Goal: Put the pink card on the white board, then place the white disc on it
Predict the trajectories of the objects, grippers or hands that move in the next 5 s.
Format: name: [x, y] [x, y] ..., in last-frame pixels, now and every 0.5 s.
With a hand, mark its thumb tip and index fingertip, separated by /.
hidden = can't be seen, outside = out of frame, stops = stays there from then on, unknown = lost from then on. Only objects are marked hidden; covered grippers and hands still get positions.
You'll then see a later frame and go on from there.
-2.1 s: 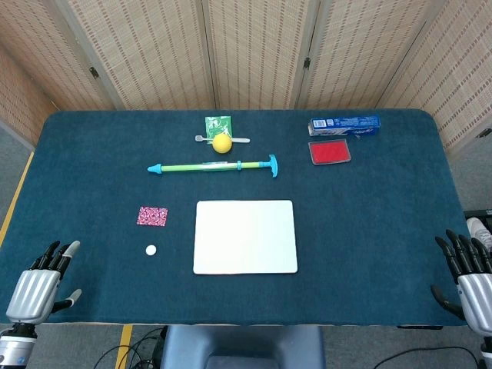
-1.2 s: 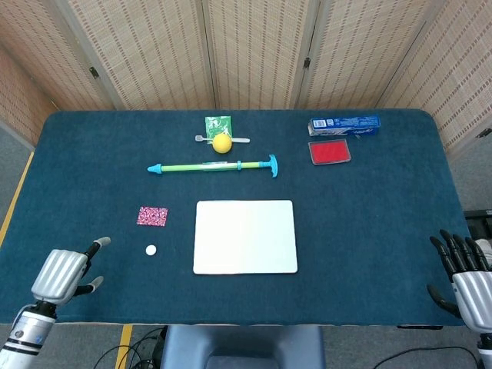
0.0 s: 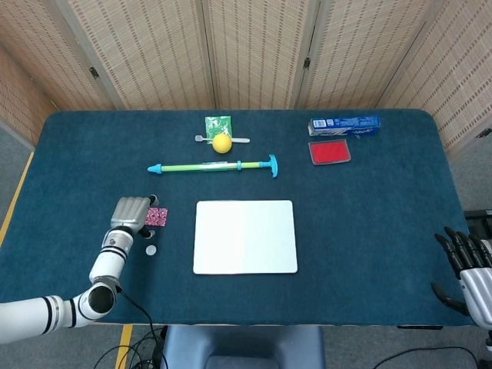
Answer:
pink patterned card: [152, 217] [152, 217] [152, 217] [153, 217] [154, 218] [153, 219] [156, 218] [182, 222] [224, 233] [238, 235] [239, 235]
left robot hand: [154, 232]/[157, 203] [153, 230]/[157, 202] [152, 230]/[155, 203] [153, 230]/[156, 206] [154, 228]/[157, 209] [153, 229]/[156, 211] [155, 228]/[158, 210] [179, 233]/[184, 213] [220, 243]/[230, 225] [235, 246]/[245, 225] [224, 249]/[236, 217]
right robot hand: [432, 283]/[435, 234] [433, 283]/[437, 234] [434, 282]/[438, 234] [434, 281]/[439, 233] [434, 281]/[438, 232] [434, 281]/[438, 233] [432, 282]/[436, 234] [432, 288]/[434, 238] [445, 293]/[451, 241] [453, 297]/[461, 245] [452, 297]/[459, 246]

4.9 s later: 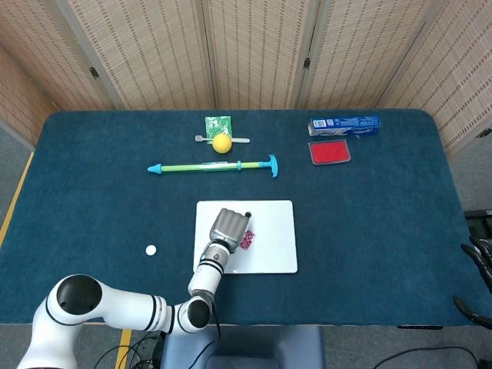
small white disc: [151, 250] [151, 250] [151, 250] [151, 250] [151, 250] [151, 250] [151, 250] [156, 251] [192, 244] hidden hidden
left robot hand: [235, 248]/[248, 216] [186, 254]/[194, 223] [160, 264]/[165, 238] [158, 261]/[161, 238] [152, 259]/[155, 240] [151, 258]/[152, 243] [151, 258]/[152, 245] [157, 258]/[158, 245] [191, 251]/[196, 238] [218, 244]/[224, 230] [239, 244]/[246, 231]
right robot hand: [454, 297]/[461, 245] [445, 298]/[448, 248] [435, 303]/[437, 253] [435, 301]/[436, 251] [437, 300]/[438, 250] [437, 298]/[440, 249] [437, 298]/[440, 248] [438, 299]/[440, 250] [439, 298]/[441, 248] [440, 296]/[442, 245] [443, 293]/[446, 242]

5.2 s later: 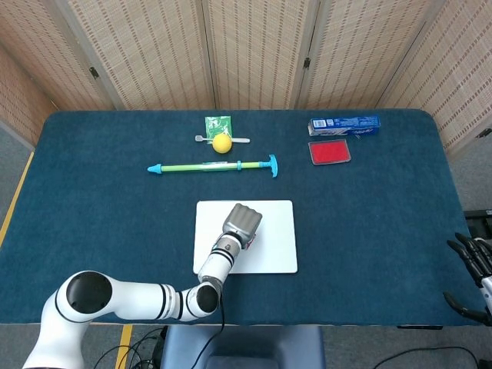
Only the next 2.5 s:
left robot hand: [247, 245]/[254, 231] [244, 241]/[251, 228] [241, 241]/[248, 227] [240, 242]/[250, 225] [195, 245]/[206, 215] [103, 270]/[102, 229]
right robot hand: [444, 292]/[447, 241] [445, 290]/[449, 239] [445, 290]/[449, 238] [445, 291]/[449, 239] [441, 293]/[443, 242] [432, 289]/[433, 240]

